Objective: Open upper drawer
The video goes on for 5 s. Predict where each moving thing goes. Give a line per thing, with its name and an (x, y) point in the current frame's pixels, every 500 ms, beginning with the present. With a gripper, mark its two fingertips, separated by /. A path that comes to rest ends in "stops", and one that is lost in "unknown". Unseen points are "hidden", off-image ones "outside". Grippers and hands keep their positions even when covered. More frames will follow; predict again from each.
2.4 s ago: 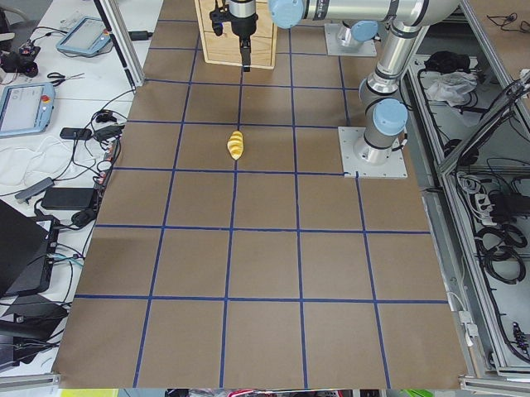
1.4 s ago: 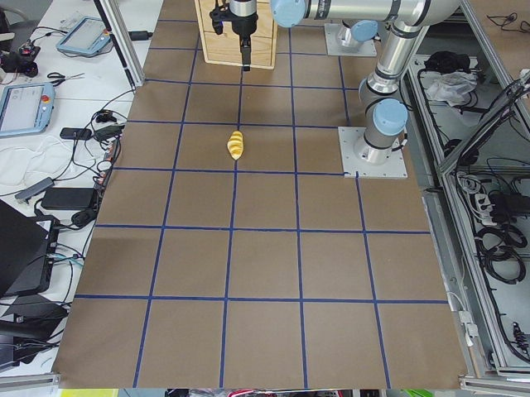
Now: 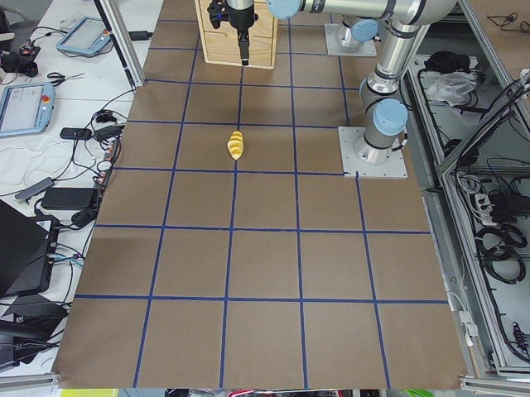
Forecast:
black robot gripper: (245, 65)/(245, 62) (240, 57)/(240, 54) (237, 50)/(237, 47) (234, 42)/(234, 40) stops

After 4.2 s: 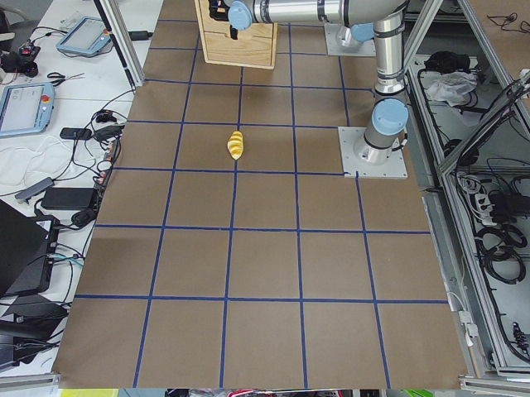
wooden drawer with black handle: (236, 10) (236, 11) (236, 11) (236, 12) (235, 13) (235, 14) (235, 15) (234, 17) (234, 19) (234, 21) (233, 24)
black robot gripper: (234, 40)/(234, 37) (233, 40)/(233, 38) (233, 41)/(233, 38) (232, 42)/(232, 39) (230, 42)/(230, 40) (229, 43)/(229, 41) (227, 43)/(227, 41) (226, 44)/(226, 42) (224, 46)/(224, 44) (222, 49)/(222, 46) (220, 51)/(220, 48)

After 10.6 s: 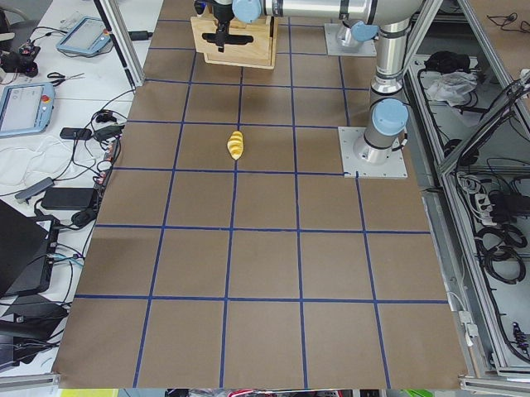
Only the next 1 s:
black robot gripper: (221, 52)/(221, 49) (224, 60)/(224, 57) (227, 68)/(227, 65)

